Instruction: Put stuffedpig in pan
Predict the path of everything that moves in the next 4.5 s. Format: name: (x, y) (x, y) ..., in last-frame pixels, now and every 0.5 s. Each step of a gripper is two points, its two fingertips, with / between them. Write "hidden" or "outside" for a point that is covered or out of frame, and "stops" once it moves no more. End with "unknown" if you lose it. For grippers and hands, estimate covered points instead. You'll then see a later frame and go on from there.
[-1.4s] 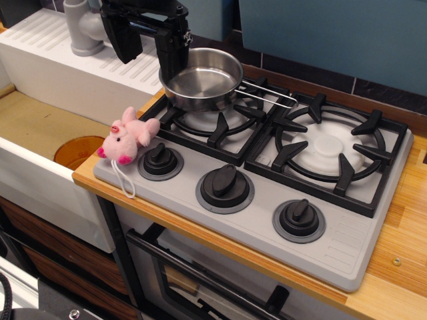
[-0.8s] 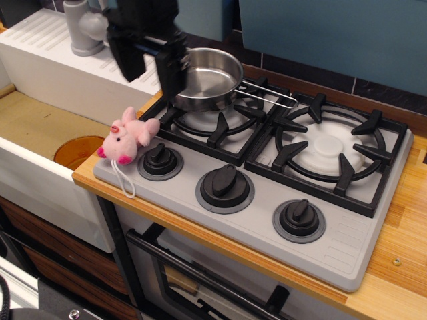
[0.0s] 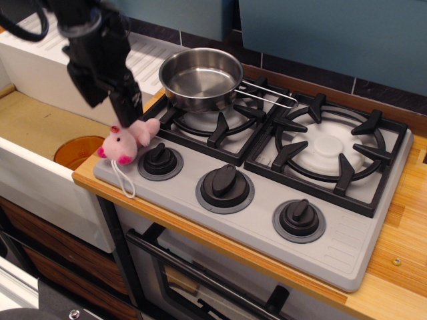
pink stuffed pig: (129, 137) (129, 138) (129, 139) (127, 128) (131, 77) hidden (193, 0) (202, 61) (199, 74) (193, 75)
black robot gripper: (97, 104)/(127, 125) (112, 127)/(141, 147) (118, 133)/(143, 151) (121, 124)/(139, 139) (125, 72)/(144, 88) outside (187, 0)/(207, 3) (188, 11)/(219, 25) (183, 11)/(218, 30) (176, 8)/(214, 31)

